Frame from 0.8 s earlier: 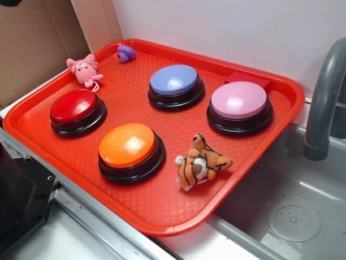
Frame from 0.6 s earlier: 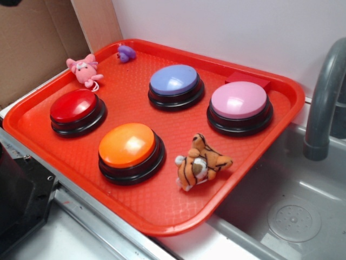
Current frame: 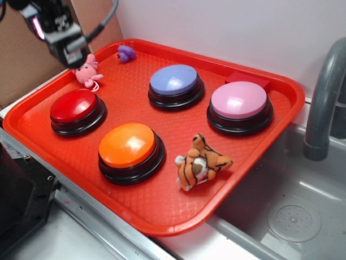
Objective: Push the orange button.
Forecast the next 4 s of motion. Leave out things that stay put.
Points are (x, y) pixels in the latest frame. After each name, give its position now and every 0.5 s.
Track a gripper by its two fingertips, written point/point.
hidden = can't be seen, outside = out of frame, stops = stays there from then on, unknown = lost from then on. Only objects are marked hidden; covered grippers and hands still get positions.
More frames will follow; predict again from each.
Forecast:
robot's right gripper: (51, 44)/(74, 64) (103, 85)/(125, 109) (122, 121)/(137, 149) (140, 129)/(151, 158) (124, 116)/(136, 145) (117, 106)/(131, 134) (107, 91)/(120, 119) (108, 89)/(119, 116) (106, 79)/(118, 106)

